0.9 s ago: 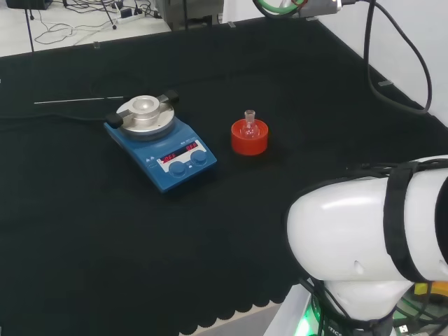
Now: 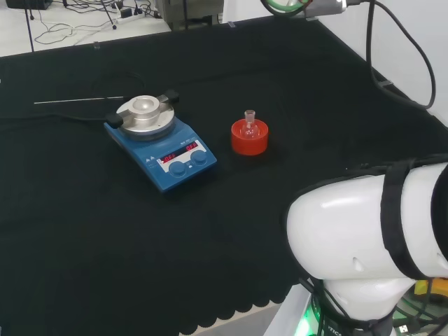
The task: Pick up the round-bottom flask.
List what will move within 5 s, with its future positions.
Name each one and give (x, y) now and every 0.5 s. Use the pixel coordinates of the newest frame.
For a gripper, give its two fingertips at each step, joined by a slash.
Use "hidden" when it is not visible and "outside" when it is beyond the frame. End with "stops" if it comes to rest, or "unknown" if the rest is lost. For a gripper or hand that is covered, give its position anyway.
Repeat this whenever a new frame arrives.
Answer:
robot gripper: outside outside (251, 27)/(270, 14) (251, 61)/(270, 46) (244, 72)/(263, 57) (246, 103)/(265, 87) (247, 112)/(267, 97) (239, 118)/(259, 102) (240, 123)/(260, 107) (241, 127)/(260, 111) (241, 128)/(260, 112)

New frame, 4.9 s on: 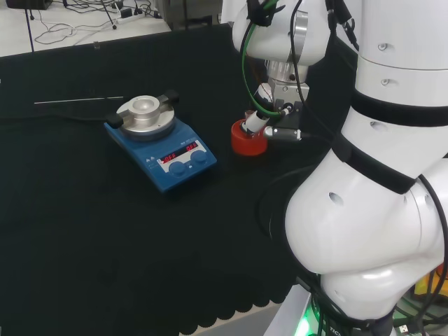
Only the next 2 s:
robot gripper: (242, 128)/(260, 112) (241, 127)/(259, 111) (242, 126)/(258, 112) (243, 125)/(256, 112) (244, 121)/(251, 114)

